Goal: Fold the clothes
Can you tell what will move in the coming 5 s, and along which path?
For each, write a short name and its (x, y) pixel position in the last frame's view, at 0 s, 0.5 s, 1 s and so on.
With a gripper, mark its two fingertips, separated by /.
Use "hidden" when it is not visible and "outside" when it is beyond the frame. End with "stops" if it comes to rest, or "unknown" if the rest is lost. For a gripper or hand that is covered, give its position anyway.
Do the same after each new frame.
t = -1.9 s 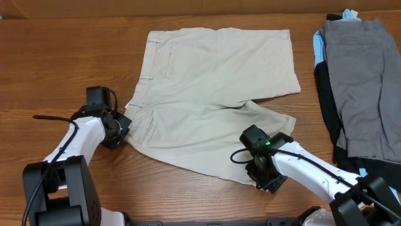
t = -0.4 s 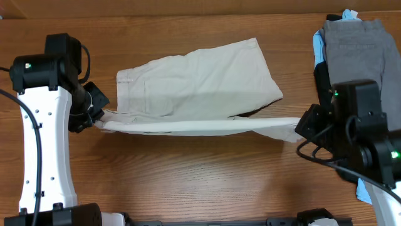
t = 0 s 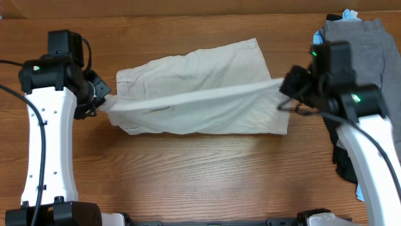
beige shorts: (199, 95) (199, 90) (198, 85) (200, 81) (202, 76) (202, 71) (202, 70) (200, 67) (196, 66) (199, 70) (204, 76)
robot's left gripper: (97, 102)/(97, 102) (104, 82)/(105, 82) (115, 66)/(116, 65) (117, 67)/(117, 67) (116, 68)/(117, 67) (117, 70)/(118, 70) (114, 59)/(115, 59) (95, 55)/(118, 35) (108, 86)/(134, 73) (110, 96)/(137, 84) (110, 103)/(137, 92)
robot's right gripper: (287, 79)/(287, 79) (268, 62)/(268, 62) (270, 52)/(270, 52) (269, 28)/(269, 28) (268, 27)/(268, 27) (271, 19)/(271, 19) (268, 15)/(268, 15) (252, 20)/(278, 28) (249, 56)/(272, 61) (252, 78)/(269, 82) (270, 99)/(272, 99)

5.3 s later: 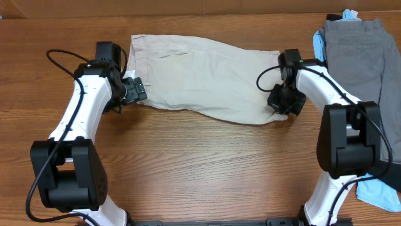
beige shorts: (207, 79) (207, 79) (207, 79) (207, 79) (207, 80) (213, 80) (205, 91) (192, 83) (197, 83) (207, 89) (217, 95)
robot's left gripper: (112, 106)/(140, 96) (109, 77)/(140, 70) (104, 64)/(132, 60) (118, 73)/(141, 69) (129, 75)/(150, 72) (156, 75)/(157, 75) (142, 82)/(143, 82) (134, 59)/(136, 59) (164, 55)/(166, 55) (194, 63)/(195, 63) (207, 75)/(222, 77)
robot's right gripper: (280, 112)/(280, 112) (270, 76)/(292, 84) (261, 83)/(278, 89) (260, 89)/(277, 94) (260, 88)/(277, 93) (260, 87)/(274, 92) (254, 81)/(269, 86) (257, 91)/(260, 93) (255, 91)/(255, 91) stops

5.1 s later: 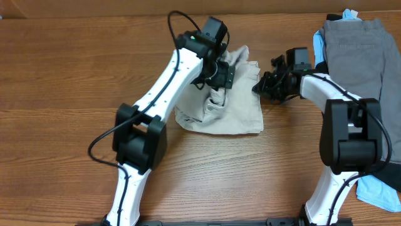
beige shorts: (219, 96) (220, 96) (221, 94) (219, 91) (216, 83) (191, 75) (97, 64) (78, 61) stops
robot's left gripper: (204, 81)/(231, 84) (221, 77)/(248, 79) (218, 86)/(243, 100) (224, 108)/(238, 132) (225, 109)/(234, 129) (210, 86)/(212, 89) (115, 64)/(118, 63) (93, 44)/(115, 32) (68, 10)/outside outside (71, 43)/(107, 32)
robot's right gripper: (254, 88)/(256, 89) (290, 49)/(299, 56) (303, 54)/(312, 64) (303, 60)/(312, 70) (303, 62)/(313, 72) (304, 65)/(314, 75) (304, 65)/(315, 75) (297, 65)/(309, 75) (295, 61)/(314, 72) (321, 31)/(356, 31) (319, 40)/(355, 41)

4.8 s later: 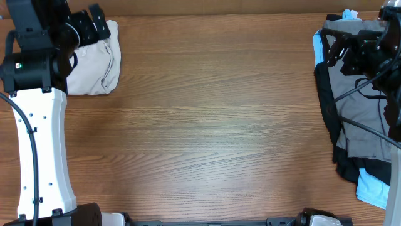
robot's left gripper: (64, 25)/(102, 14) (73, 52)/(109, 41) (73, 52)/(109, 41) (73, 52)/(109, 41) (73, 52)/(109, 41) (73, 52)/(109, 41) (70, 58)/(107, 48) (93, 114)/(125, 107) (99, 135)/(131, 130) stops
robot's right gripper: (322, 32)/(359, 32) (323, 38)/(365, 35) (297, 110)/(333, 105) (283, 128)/(315, 121) (277, 133)/(309, 124) stops

